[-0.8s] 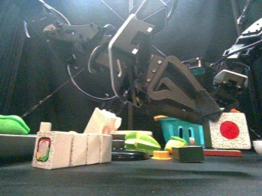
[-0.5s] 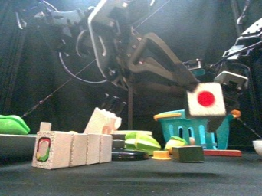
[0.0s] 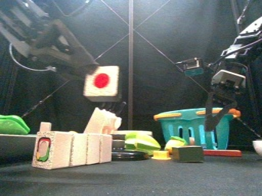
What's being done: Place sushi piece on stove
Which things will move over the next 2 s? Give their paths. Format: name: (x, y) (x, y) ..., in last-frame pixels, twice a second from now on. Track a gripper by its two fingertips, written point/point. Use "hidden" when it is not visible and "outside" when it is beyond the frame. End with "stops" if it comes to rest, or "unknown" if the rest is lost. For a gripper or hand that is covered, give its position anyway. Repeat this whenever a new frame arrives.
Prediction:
sushi piece with red center: (103, 83) (50, 102) (7, 116) (2, 114) (3, 118)
green toy vegetable: (11, 125) (11, 125) (11, 125) (12, 125) (17, 126)
left gripper: (95, 70)/(97, 80) (42, 90)/(49, 96) (0, 104)/(10, 109) (0, 102)/(5, 107) (0, 106)/(6, 112)
right gripper: (208, 131)/(211, 130) (207, 135)/(210, 134) (206, 139)/(209, 138) stops

